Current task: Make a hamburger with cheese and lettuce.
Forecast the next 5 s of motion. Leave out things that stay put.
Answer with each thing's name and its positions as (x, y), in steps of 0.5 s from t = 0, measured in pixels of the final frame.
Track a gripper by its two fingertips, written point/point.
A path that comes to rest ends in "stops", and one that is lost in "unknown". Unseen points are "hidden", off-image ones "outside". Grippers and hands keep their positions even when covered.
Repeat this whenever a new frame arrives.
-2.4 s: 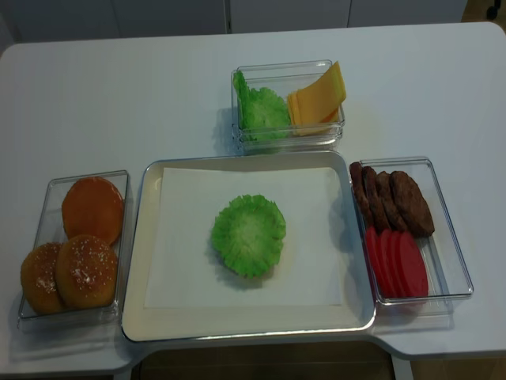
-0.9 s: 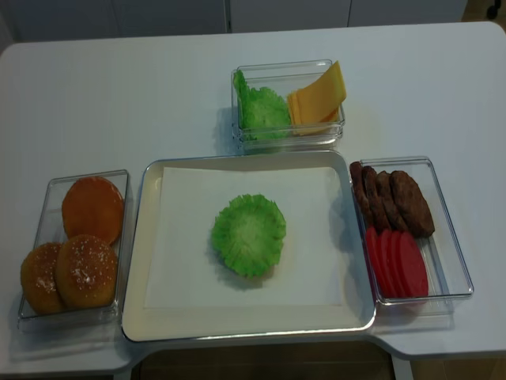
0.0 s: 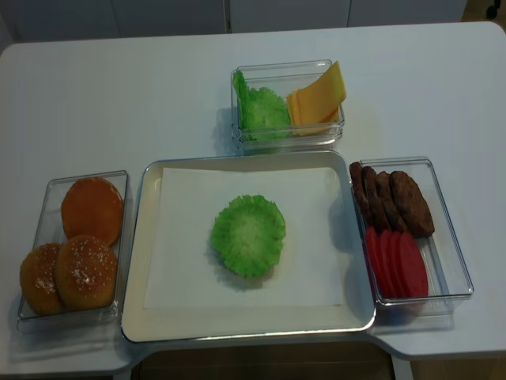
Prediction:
black robot gripper: outside outside (424, 226)/(449, 218) (387, 245)/(411, 237) (363, 255)/(386, 247) (362, 252)/(384, 244) (362, 251)/(384, 243) (362, 248)/(384, 241) (362, 247)/(383, 240) (365, 247)/(383, 241) (367, 247)/(383, 241)

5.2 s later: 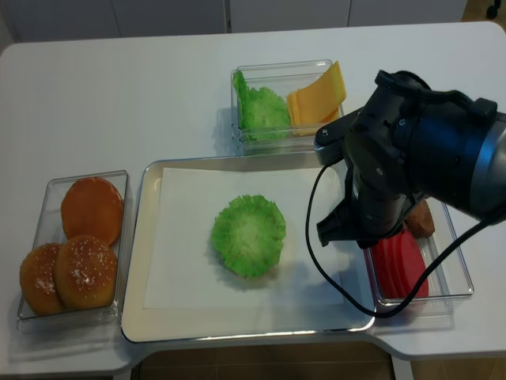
red tomato slice: (379, 262) (382, 262) (380, 258) (383, 244) (375, 197) (334, 196) (283, 208) (269, 211) (267, 210) (265, 208) (264, 213)
black robot gripper: (368, 247)/(383, 241) (370, 246)/(379, 243) (371, 239)/(380, 236) (381, 222)/(392, 218) (376, 173)/(387, 170) (330, 177)/(340, 172) (270, 198)/(279, 192) (255, 203)/(264, 197) (253, 204)/(262, 197) (251, 205)/(261, 198) (248, 210)/(258, 203)

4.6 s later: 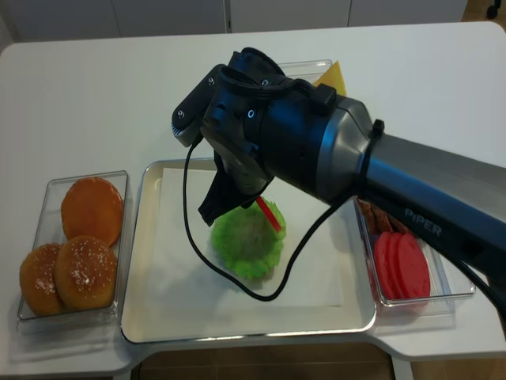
red tomato slice: (265, 208) (264, 213) (266, 205) (266, 198) (264, 204) (265, 209) (265, 212) (264, 214) (264, 217) (260, 225) (255, 234)
black robot gripper: (251, 205)/(260, 198) (249, 210)/(258, 202) (251, 202)/(260, 195) (251, 197)/(260, 190) (249, 204)/(258, 197) (248, 210)/(258, 202) (247, 213)/(257, 205) (246, 217)/(257, 207) (245, 221)/(257, 210) (242, 228)/(263, 207) (236, 235)/(270, 202)

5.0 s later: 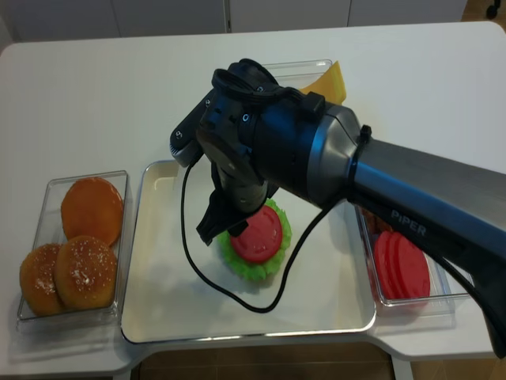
black robot gripper: (237, 234)/(270, 203) (239, 233)/(279, 191) (288, 180)/(326, 156) (352, 142)/(391, 133) outside outside outside outside outside outside outside

